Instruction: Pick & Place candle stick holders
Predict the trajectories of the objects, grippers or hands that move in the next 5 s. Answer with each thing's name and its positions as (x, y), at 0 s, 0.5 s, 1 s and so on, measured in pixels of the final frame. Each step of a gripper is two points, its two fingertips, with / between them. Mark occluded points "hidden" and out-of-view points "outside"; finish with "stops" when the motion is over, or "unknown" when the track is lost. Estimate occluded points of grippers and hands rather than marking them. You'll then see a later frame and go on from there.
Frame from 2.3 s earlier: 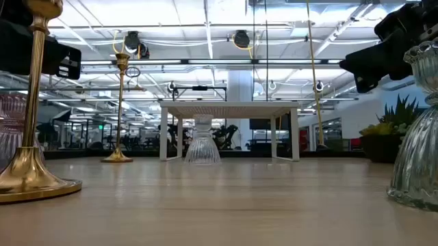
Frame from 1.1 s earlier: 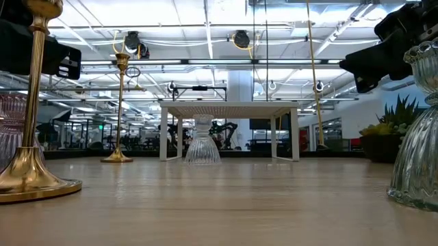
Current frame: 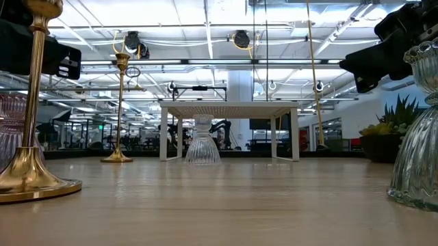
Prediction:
robot's left gripper: (66, 53)/(62, 51) (66, 53)/(62, 52) (66, 53)/(62, 52) (66, 53)/(62, 52) (72, 53)/(67, 51) (75, 18)/(71, 17) (108, 52)/(105, 49) (110, 76)/(115, 73) (115, 95)/(123, 92) (123, 96)/(130, 93) (126, 101)/(129, 101)
robot's right gripper: (348, 70)/(343, 74) (348, 70)/(343, 74) (348, 69)/(343, 74) (348, 69)/(343, 74) (348, 70)/(343, 74) (347, 69)/(343, 73) (339, 41)/(336, 45) (331, 38)/(328, 43) (318, 54)/(318, 60) (316, 58)/(317, 64) (316, 58)/(317, 64)

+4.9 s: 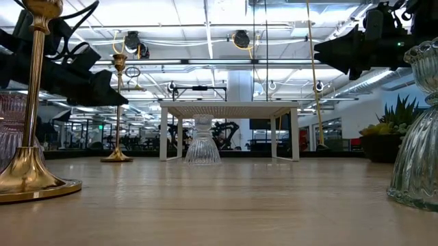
gold candlestick holder: (118, 108) (124, 92) (139, 43) (158, 32) (180, 55) (193, 70) stops
robot's left gripper: (125, 103)/(129, 102) (130, 86)/(131, 86) (145, 36)/(146, 36) (183, 20)/(184, 20) (204, 55)/(205, 55) (197, 67)/(198, 67) (196, 71)/(198, 71) (193, 74)/(202, 71) (182, 54)/(190, 51) (168, 32)/(165, 25) (150, 55)/(136, 47)
robot's right gripper: (316, 58)/(317, 64) (316, 58)/(317, 64) (316, 58)/(317, 64) (316, 57)/(317, 64) (315, 62)/(316, 68) (315, 65)/(316, 72) (315, 65)/(316, 72) (315, 69)/(316, 76) (316, 70)/(316, 76) (328, 68)/(321, 76) (387, 67)/(362, 78)

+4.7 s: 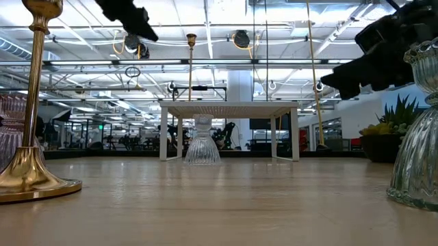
gold candlestick holder: hidden hidden hidden hidden hidden (388, 58) (316, 24) (280, 23) (270, 50) (268, 66) (266, 69)
robot's left gripper: (157, 41)/(149, 33) (144, 58)/(125, 48) (142, 45)/(120, 32) (146, 39)/(125, 24) (147, 41)/(128, 26) (149, 41)/(131, 27) (152, 39)/(135, 25) (152, 39)/(135, 25) (152, 39)/(135, 25) (154, 36)/(137, 22) (154, 36)/(137, 22)
robot's right gripper: (338, 80)/(328, 88) (426, 54)/(390, 68) outside/(433, 55) outside/(432, 41) outside/(430, 43) (374, 31)/(372, 32) outside (268, 5)/(268, 5) (263, 42)/(263, 42) (263, 63)/(263, 63) (261, 62)/(262, 63)

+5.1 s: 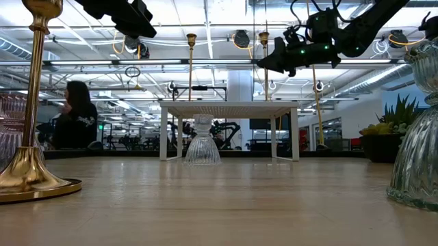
short gold candlestick holder: (34, 99) (34, 99) (34, 99) (34, 99) (34, 99) (57, 93) (104, 76) (156, 57) (209, 38) (217, 36) (225, 34)
robot's left gripper: (154, 36)/(137, 22) (125, 59)/(99, 48) (93, 68)/(49, 51) (79, 53)/(23, 27) (78, 106)/(15, 91) (76, 92)/(70, 91) (147, 69)/(145, 68) (189, 43)/(188, 42) (215, 25)/(215, 23) (227, 22)/(228, 21) (231, 18)/(231, 17)
robot's right gripper: (261, 62)/(262, 64) (265, 70)/(269, 73) (281, 57)/(284, 61) (290, 55)/(291, 61) (295, 58)/(294, 65) (296, 55)/(294, 63) (295, 55)/(294, 63) (295, 55)/(294, 63) (296, 48)/(291, 58) (262, 28)/(256, 41) (239, 42)/(236, 54)

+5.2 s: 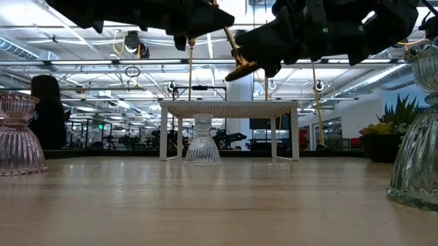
short gold candlestick holder: (229, 33) (248, 41) (245, 50) (247, 56) (252, 33) (246, 10) (227, 44) (227, 68) (228, 76) (228, 80) (229, 82)
robot's left gripper: (233, 22)/(233, 21) (253, 30)/(254, 29) (251, 42)/(252, 40) (249, 46)/(251, 43) (233, 63)/(238, 60) (188, 37)/(193, 34) (174, 18)/(179, 14) (171, 22)/(176, 19) stops
robot's right gripper: (239, 41)/(236, 53) (239, 51)/(238, 57) (239, 59)/(239, 59) (240, 63)/(240, 64) (249, 56)/(249, 56) (248, 3)/(248, 4) (225, 52)/(225, 52) (227, 75)/(228, 76) (228, 80)/(228, 80) (231, 86)/(231, 86) (229, 86)/(230, 86)

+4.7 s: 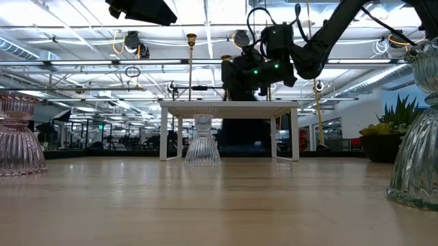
robot's left gripper: (171, 23)/(176, 20) (171, 23)/(176, 20) (171, 23)/(176, 20) (171, 23)/(176, 20) (171, 23)/(176, 20) (171, 23)/(176, 20) (171, 23)/(176, 20) (171, 23)/(176, 20) (170, 38)/(173, 34) (167, 69)/(170, 63) (186, 110)/(191, 106)
robot's right gripper: (230, 85)/(230, 86) (229, 86)/(231, 87) (229, 92)/(233, 93) (232, 91)/(238, 91) (236, 98)/(242, 98) (238, 99)/(239, 99) (234, 93)/(234, 93) (234, 93)/(234, 93) (233, 100)/(233, 100) (263, 70)/(263, 70) (286, 63)/(282, 70)

